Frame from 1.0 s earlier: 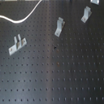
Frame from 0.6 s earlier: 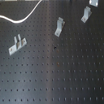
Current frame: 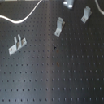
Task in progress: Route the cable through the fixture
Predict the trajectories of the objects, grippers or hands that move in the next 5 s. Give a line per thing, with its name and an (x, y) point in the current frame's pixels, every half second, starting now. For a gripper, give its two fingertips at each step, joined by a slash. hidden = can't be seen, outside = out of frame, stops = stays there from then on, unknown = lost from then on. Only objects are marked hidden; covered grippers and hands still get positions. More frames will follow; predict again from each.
white cable: (29, 15) (32, 12) (33, 11) (35, 9) (36, 7) (38, 5) (37, 6) (38, 5) (55, 2) (70, 1) (68, 1)
robot gripper: outside outside (86, 1)/(88, 0) outside outside (91, 2)/(92, 1) (89, 1)/(90, 0) (84, 2)/(85, 1) (84, 6)/(85, 4) (83, 7)/(84, 6) (79, 8)/(81, 7)

